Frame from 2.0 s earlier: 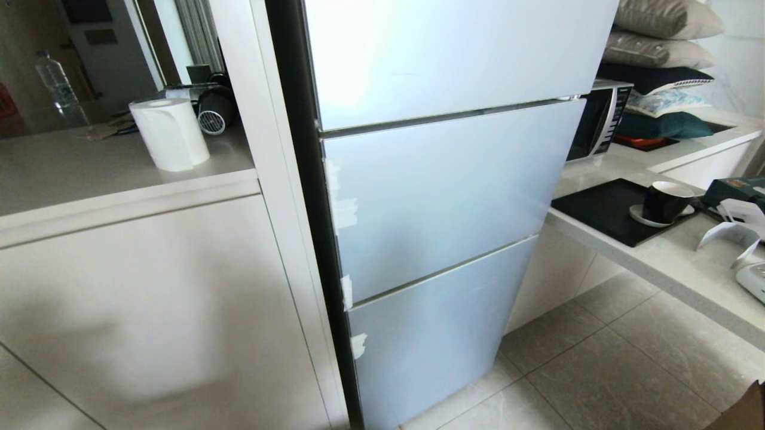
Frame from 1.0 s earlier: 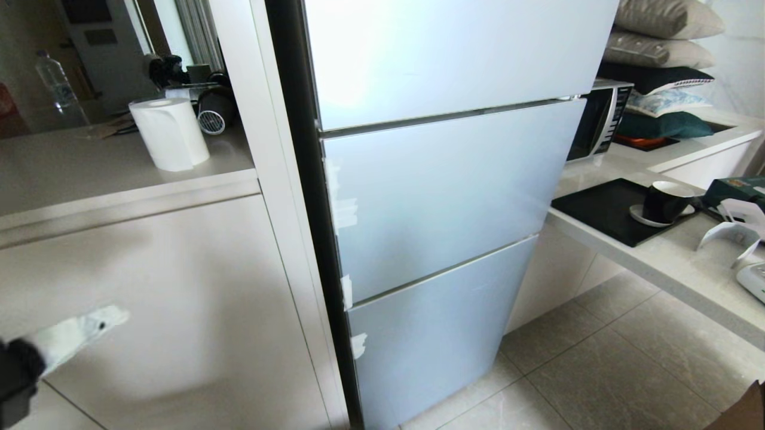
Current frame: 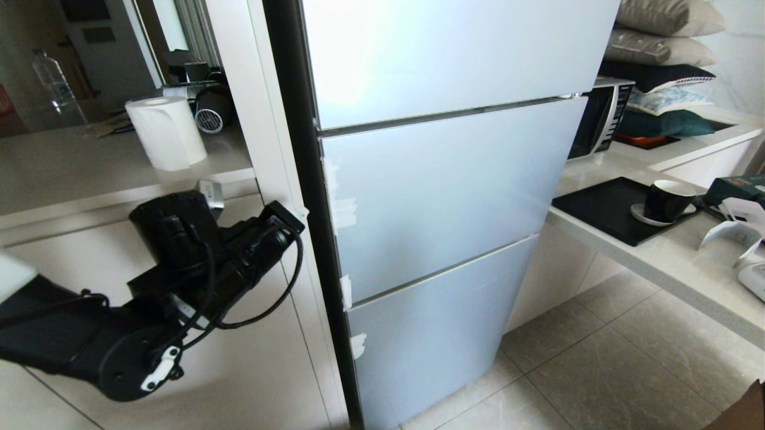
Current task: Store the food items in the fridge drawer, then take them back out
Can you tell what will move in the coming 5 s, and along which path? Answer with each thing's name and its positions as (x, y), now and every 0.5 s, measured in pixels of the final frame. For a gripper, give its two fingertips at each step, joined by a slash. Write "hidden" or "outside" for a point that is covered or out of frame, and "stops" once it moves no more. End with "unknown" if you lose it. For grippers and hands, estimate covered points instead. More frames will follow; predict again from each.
silver middle fridge door: (446, 195) (446, 195) (446, 195) (446, 195) (446, 195) (446, 195) (450, 196) (453, 199) (465, 209) (517, 235) (626, 246)
robot's left gripper: (297, 205)/(298, 204) (312, 186)/(313, 185) (302, 175)/(303, 173) (306, 170)/(307, 169) (316, 171)/(317, 170) (332, 173)/(333, 172) (344, 179)/(345, 178) (339, 189)/(340, 188) (364, 208)/(366, 207) (378, 256)/(380, 255) (339, 254)/(341, 254)

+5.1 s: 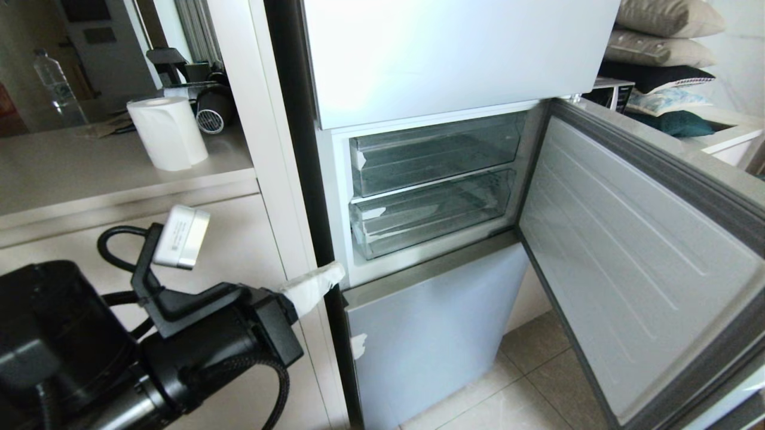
silver middle fridge door: (641, 247) (662, 232) (667, 224) (666, 225) (664, 228) (663, 231) (663, 231) (721, 234) hidden hidden hidden
clear plastic fridge drawer: (427, 209) (427, 209) (427, 209) (427, 209) (427, 209) (427, 209) (427, 209) (485, 214) (543, 224) (598, 236) (653, 248)
robot's left gripper: (334, 257)/(335, 257) (266, 235)/(268, 235) (176, 235)/(179, 236) outside outside outside outside stops

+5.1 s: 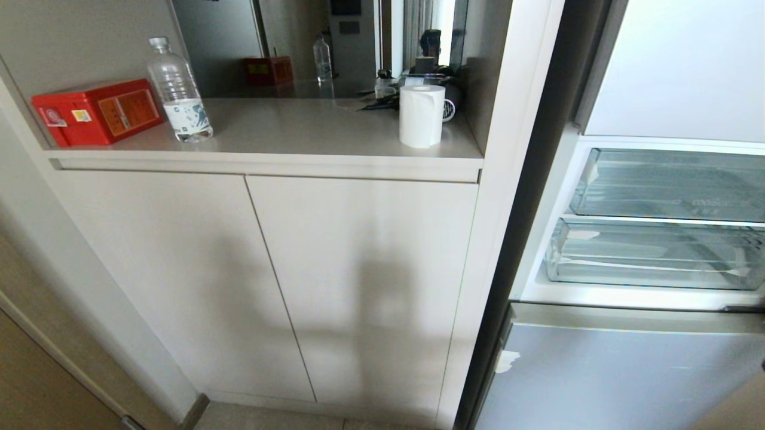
clear plastic fridge drawer: (660, 250) (660, 250) (660, 250) (660, 250) (660, 250) (660, 250) (660, 250) (664, 253) (670, 257) (677, 264) (683, 270)
robot's right gripper: (757, 343)/(758, 343) (591, 275)/(623, 276) (559, 245)/(604, 248) (547, 239)/(595, 242) (544, 234)/(594, 239) (541, 231)/(591, 236) (546, 231)/(578, 234) (550, 230)/(551, 230) (553, 238)/(554, 238) (576, 267)/(577, 267) (578, 277)/(610, 279)

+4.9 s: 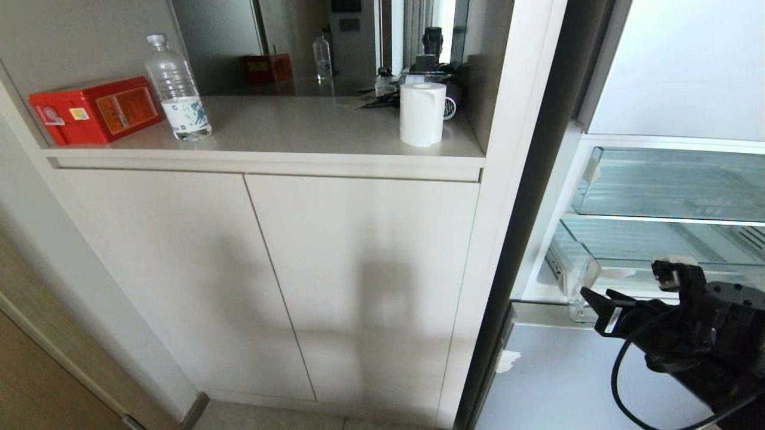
clear plastic fridge drawer: (683, 270) (683, 270) (683, 270) (686, 275) (690, 280) (694, 285) (705, 301) (710, 308) stops
robot's right gripper: (574, 273)/(599, 275) (610, 257)/(665, 262) (648, 196)/(716, 206) (619, 208)/(682, 216) (624, 238)/(689, 245) (657, 268)/(729, 273) (677, 294)/(750, 301) (695, 309)/outside (692, 269)/outside (737, 286)/outside (744, 365)/outside

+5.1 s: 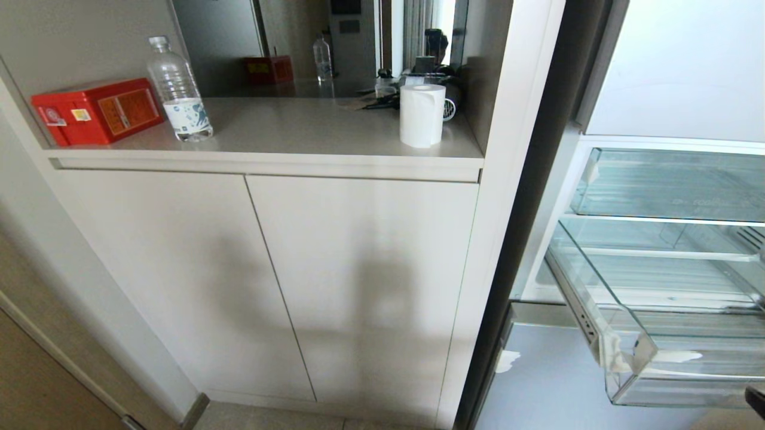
silver middle fridge door: hidden hidden hidden hidden hidden (755, 241) (695, 231) (635, 220) stops
clear plastic fridge drawer: (711, 309) (711, 309) (711, 309) (711, 309) (707, 308) (602, 274) (502, 259) (427, 251) stops
robot's right gripper: (741, 372)/outside (739, 423)/outside outside outside outside outside outside outside outside stops

